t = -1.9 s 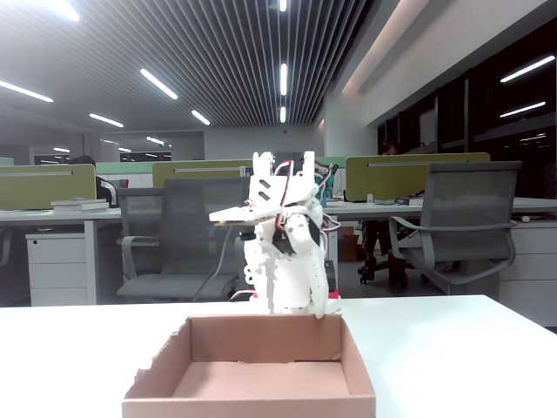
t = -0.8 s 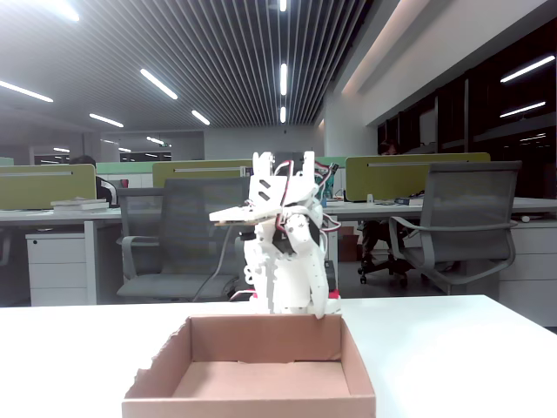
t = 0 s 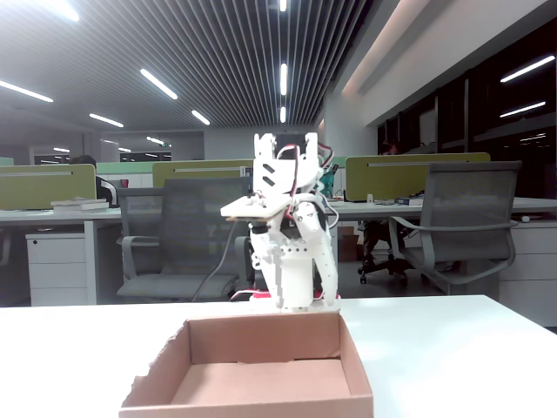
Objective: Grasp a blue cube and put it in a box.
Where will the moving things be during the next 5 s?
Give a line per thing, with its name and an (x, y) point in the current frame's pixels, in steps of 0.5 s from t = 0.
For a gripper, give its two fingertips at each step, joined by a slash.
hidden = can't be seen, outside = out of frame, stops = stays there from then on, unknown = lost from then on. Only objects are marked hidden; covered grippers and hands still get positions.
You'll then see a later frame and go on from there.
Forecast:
white robot gripper: (280, 306)/(330, 305) (335, 211)/(394, 200) (427, 209)/(484, 198) (500, 244)/(545, 235) (528, 303)/(552, 292) (551, 355)/(555, 344) (549, 386)/(555, 376) (554, 397)/(555, 387) (555, 403)/(555, 396) (555, 398)/(555, 392) (543, 361)/(553, 352)

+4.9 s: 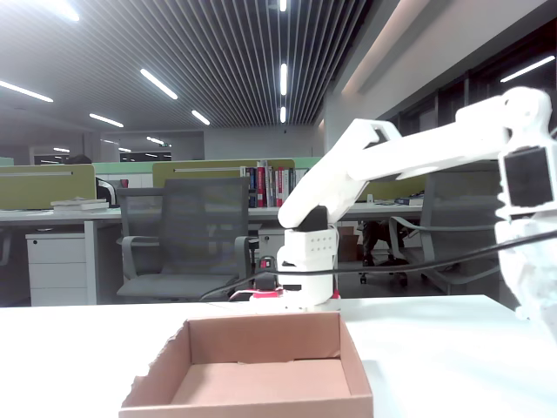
blue cube: hidden (499, 271) (413, 250) (320, 260) (285, 306) (275, 344) (275, 362) (275, 374) stops
white robot gripper: (555, 375)/(555, 367) (489, 302)/(538, 294) (382, 253)/(445, 248) (297, 255)/(350, 260) (267, 295)/(313, 307) (258, 331)/(301, 348) (258, 350)/(302, 372) (257, 360)/(308, 386) (257, 358)/(319, 380) (248, 318)/(311, 325) (240, 265)/(301, 262)

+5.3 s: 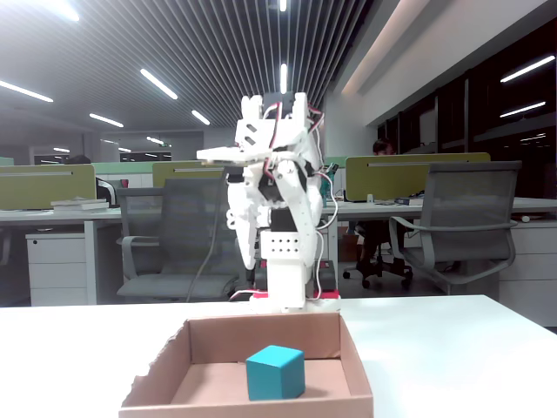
white robot gripper: (250, 268)/(308, 266) (250, 302)/(305, 300) (248, 319)/(299, 321) (251, 317)/(300, 319) (253, 315)/(303, 318) (257, 314)/(307, 316) stops

